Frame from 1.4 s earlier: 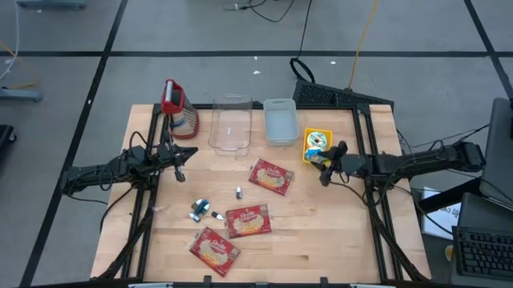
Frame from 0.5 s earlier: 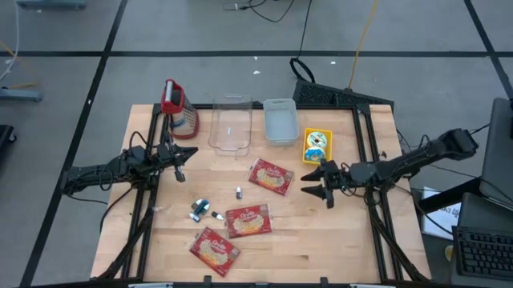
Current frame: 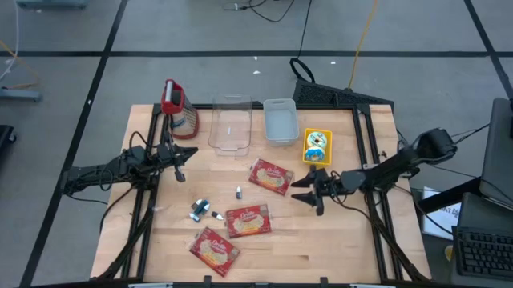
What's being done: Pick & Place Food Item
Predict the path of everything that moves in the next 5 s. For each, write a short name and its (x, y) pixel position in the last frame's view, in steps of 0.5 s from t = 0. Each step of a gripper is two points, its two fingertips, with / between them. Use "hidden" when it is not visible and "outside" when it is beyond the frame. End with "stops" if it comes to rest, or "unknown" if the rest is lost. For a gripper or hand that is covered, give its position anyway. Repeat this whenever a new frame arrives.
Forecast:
red snack packet: (271, 177) (271, 177) (271, 177) (271, 177) (271, 176) (271, 176) (271, 176) (270, 177) (273, 186) (279, 194) (277, 181)
robot's right gripper: (291, 196)/(290, 186) (280, 204)/(279, 193) (288, 200)/(287, 190) (285, 199)/(282, 189) (287, 193)/(286, 186) (290, 192)/(289, 186) (291, 189)/(291, 188) (286, 188)/(286, 188) (285, 184)/(285, 184) (285, 186)/(285, 186) (284, 173)/(284, 173)

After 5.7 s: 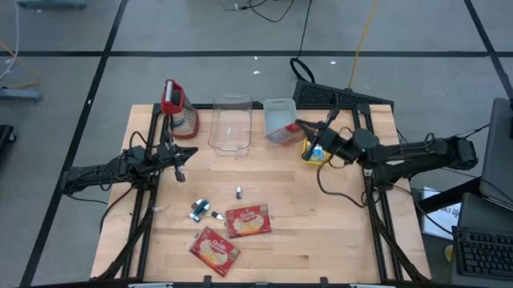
red snack packet: (285, 134) (287, 119) (282, 111) (277, 102) (279, 105) (281, 108) (280, 113) (279, 118) (278, 122) stops
robot's right gripper: (297, 119)/(297, 119) (293, 102)/(293, 102) (279, 93)/(279, 93) (278, 87)/(278, 87) (284, 89)/(284, 89) (284, 95)/(284, 95) (279, 109)/(279, 109) (277, 120)/(277, 119) (272, 128)/(273, 123) (260, 157)/(258, 149) (273, 208)/(267, 199)

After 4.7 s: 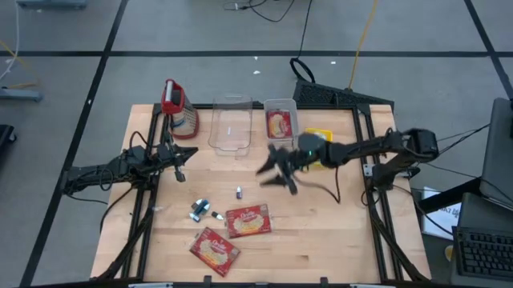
robot's left gripper: (198, 148)/(198, 149) (198, 148)/(198, 149) (198, 148)/(198, 149) (198, 148)/(198, 149) (198, 148)/(198, 149) (197, 148)/(198, 149) (196, 143)/(196, 144) (198, 148)/(199, 149) (210, 176)/(206, 184) (227, 210)/(228, 217) (227, 212)/(230, 218)
robot's right gripper: (260, 184)/(256, 174) (284, 204)/(279, 195) (307, 195)/(303, 185) (332, 199)/(327, 189) (326, 191)/(323, 181) stops

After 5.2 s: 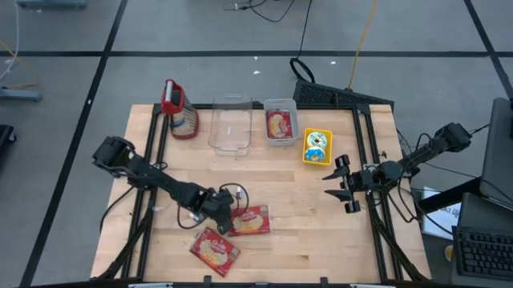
red snack packet: (248, 221) (247, 221) (248, 219) (248, 220) (247, 216) (245, 212) (243, 207) (237, 202) stops
robot's left gripper: (227, 212)/(230, 218) (229, 207)/(232, 213) (230, 200)/(233, 206) (226, 203)/(231, 209) (229, 200)/(233, 205) (231, 200)/(231, 200) (233, 189)/(233, 189) (234, 180)/(234, 180) (222, 183)/(224, 188) stops

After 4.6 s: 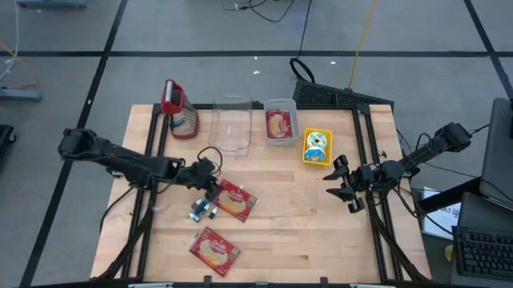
red snack packet: (235, 200) (235, 202) (236, 203) (236, 204) (236, 205) (241, 200) (246, 196) (253, 200) (258, 204) stops
robot's left gripper: (218, 180)/(223, 188) (219, 181)/(224, 188) (223, 186)/(227, 193) (226, 188)/(228, 194) (228, 189)/(228, 189) (235, 187)/(235, 187) (239, 186)/(239, 186) (249, 198)/(249, 198) (254, 201)/(254, 201) stops
robot's right gripper: (325, 192)/(322, 182) (325, 192)/(322, 182) (325, 192)/(322, 182) (325, 192)/(322, 182) (325, 192)/(322, 182) (325, 192)/(322, 182) (323, 193)/(319, 184) (298, 193)/(297, 183) (271, 202)/(269, 190) (263, 207)/(260, 195) (260, 199)/(259, 192)

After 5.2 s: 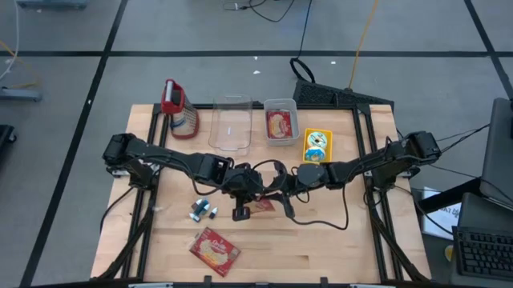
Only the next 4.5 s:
red snack packet: (260, 202) (260, 202) (266, 181) (273, 141) (277, 123) (277, 126) (277, 126) (280, 122) stops
robot's left gripper: (256, 198)/(256, 198) (256, 190)/(256, 191) (251, 182)/(250, 182) (241, 162)/(241, 163) (240, 148)/(240, 149) (236, 150)/(236, 152) (236, 150)/(236, 151) (236, 150)/(236, 151) (236, 152)/(237, 154) (236, 163)/(236, 165)
robot's right gripper: (260, 197)/(259, 194) (261, 193)/(261, 193) (266, 174)/(266, 174) (279, 129)/(279, 129) (286, 105)/(286, 105) (283, 116)/(283, 116) (284, 115)/(284, 115) (285, 107)/(287, 103) (285, 107)/(288, 98) (294, 177)/(286, 168)

